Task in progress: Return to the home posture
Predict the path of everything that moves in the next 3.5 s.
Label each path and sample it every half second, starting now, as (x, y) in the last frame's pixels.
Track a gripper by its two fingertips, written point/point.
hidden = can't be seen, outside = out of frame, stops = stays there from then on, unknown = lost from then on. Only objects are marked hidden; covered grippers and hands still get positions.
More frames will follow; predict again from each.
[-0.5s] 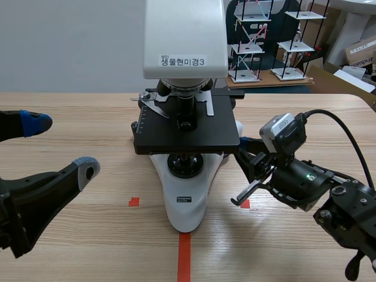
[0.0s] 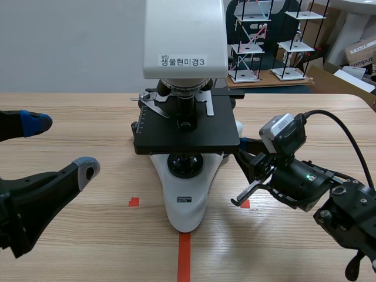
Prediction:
right gripper: (231, 141)/(226, 144) (259, 164)/(237, 186) (288, 187)/(249, 228) (317, 153)/(267, 201) (327, 136)/(274, 187) stops

